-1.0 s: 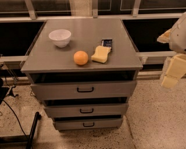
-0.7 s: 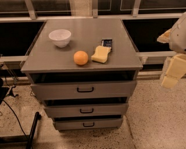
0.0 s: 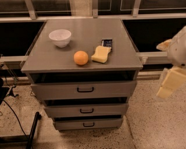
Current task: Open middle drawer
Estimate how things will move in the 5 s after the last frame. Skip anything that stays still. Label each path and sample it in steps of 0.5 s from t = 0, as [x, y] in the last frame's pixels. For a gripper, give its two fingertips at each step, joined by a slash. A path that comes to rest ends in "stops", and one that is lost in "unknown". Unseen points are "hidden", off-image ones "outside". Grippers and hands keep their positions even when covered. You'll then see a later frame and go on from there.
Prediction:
robot gripper: [157, 47]/[158, 99] [145, 68]/[141, 116] [135, 81]/[128, 123] [135, 85]/[128, 126] [133, 95]/[125, 136] [129, 105]/[121, 145] [126, 111]/[117, 148] [119, 109]/[113, 145] [112, 108]/[109, 141] [113, 106]/[110, 139] [114, 102]/[112, 134]

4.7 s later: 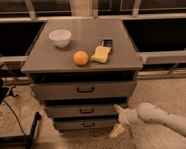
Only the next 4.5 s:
gray drawer with black handle: [86, 110] [86, 110] [86, 110] [86, 110] [86, 110] [86, 110] [86, 111] [86, 112] [86, 113] [86, 115]
robot gripper: [114, 104]/[111, 137] [114, 101]/[112, 132] [114, 100]/[112, 129] [113, 98]/[111, 127] [112, 98]/[111, 125] [110, 98]/[109, 125] [110, 99]/[108, 127] [109, 102]/[108, 129] [109, 104]/[108, 130] [110, 108]/[110, 133]

